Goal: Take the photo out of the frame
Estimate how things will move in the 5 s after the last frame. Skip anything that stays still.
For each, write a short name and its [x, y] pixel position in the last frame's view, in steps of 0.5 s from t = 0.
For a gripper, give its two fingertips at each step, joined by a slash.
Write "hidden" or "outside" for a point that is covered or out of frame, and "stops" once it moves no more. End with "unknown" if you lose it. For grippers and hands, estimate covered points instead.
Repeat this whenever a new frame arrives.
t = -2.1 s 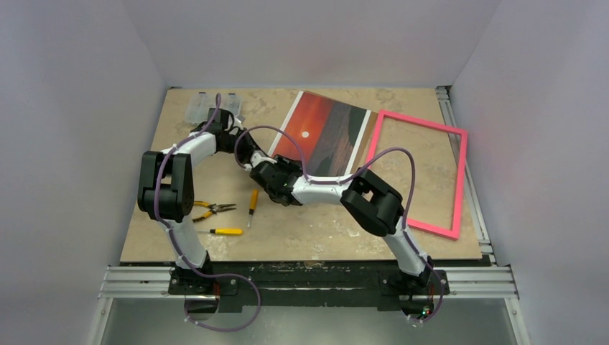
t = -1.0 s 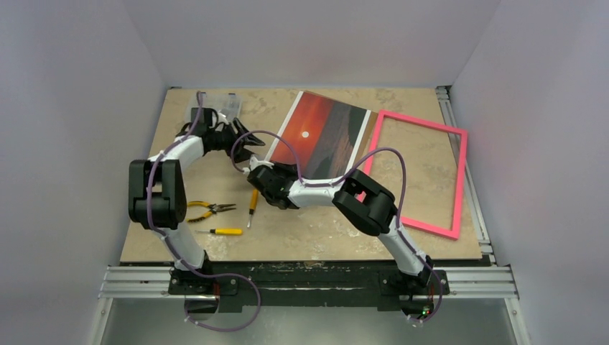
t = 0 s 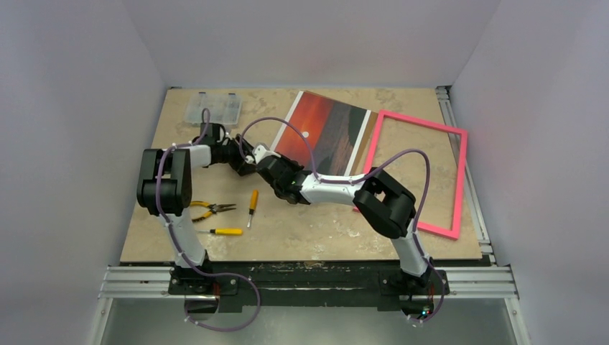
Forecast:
sunset photo print: [322, 135] [322, 135] [322, 135] [321, 136] [321, 136] [315, 139] [301, 146] [287, 153] [271, 153] [250, 149] [243, 126]
robot's left gripper: [261, 168]/[266, 158] [263, 167]/[267, 160] [265, 161]/[268, 155] [271, 165]/[272, 161] [272, 167]/[272, 167] [266, 165]/[266, 165] [252, 157]/[252, 157] [233, 144]/[233, 144] [220, 134]/[220, 134] [214, 116]/[214, 116] [211, 90]/[211, 90]
robot's right gripper: [294, 161]/[294, 161] [295, 162]/[295, 162] [295, 162]/[295, 162] [295, 162]/[295, 162] [295, 163]/[295, 163] [295, 161]/[295, 161] [298, 161]/[298, 161] [298, 161]/[298, 161] [294, 165]/[297, 162] [277, 157]/[297, 141] [269, 156]/[293, 141]

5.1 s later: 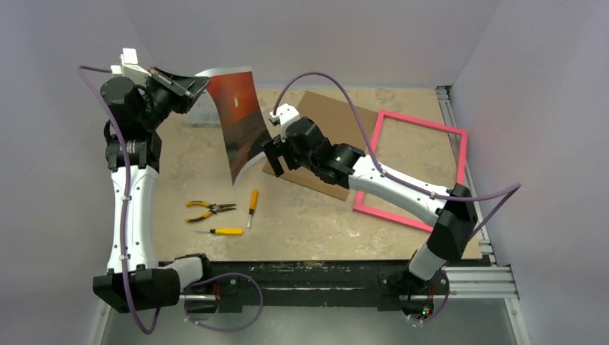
sunset photo print: [241, 119] [259, 86] [280, 119] [300, 152] [304, 171] [307, 176] [313, 177] [315, 171] [317, 155] [317, 142] [318, 137]
robot's left gripper: [208, 78]/[208, 78] [254, 34]/[254, 34] [295, 26]/[295, 26] [276, 109]/[276, 109] [255, 127]/[255, 127] [250, 163]/[250, 163] [251, 172]/[251, 172] [247, 173]/[253, 162] [228, 144]/[237, 132] stops
robot's right gripper: [271, 159]/[295, 144] [301, 147]/[327, 137] [332, 143]/[360, 138] [344, 159]/[373, 154] [319, 183]/[343, 181] [282, 205]/[305, 193] [279, 219]/[293, 203] [297, 201]/[297, 201] [301, 187]/[301, 187] [301, 171]/[301, 171] [305, 167]/[305, 167]

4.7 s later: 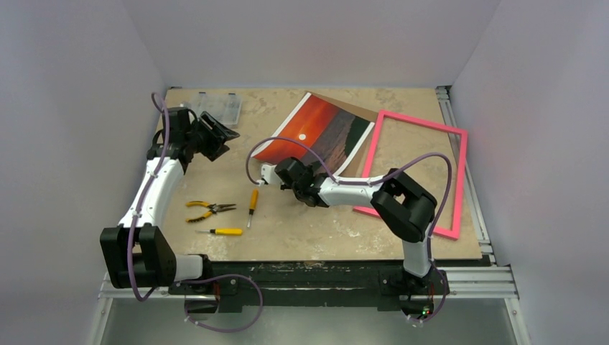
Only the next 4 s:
robot's left gripper: [230, 146]/[237, 135] [230, 146]/[236, 135] [231, 146]/[237, 135] [232, 146]/[238, 135] [233, 147]/[239, 136] [234, 149]/[240, 137] [241, 144]/[247, 134] [264, 138]/[274, 138] [230, 136]/[242, 139]
robot's right gripper: [302, 168]/[302, 168] [309, 167]/[309, 167] [313, 171]/[313, 170] [318, 174]/[319, 174] [323, 177]/[323, 176] [325, 178]/[331, 164] [313, 178]/[335, 164] [352, 170]/[381, 168] [388, 177]/[415, 179]

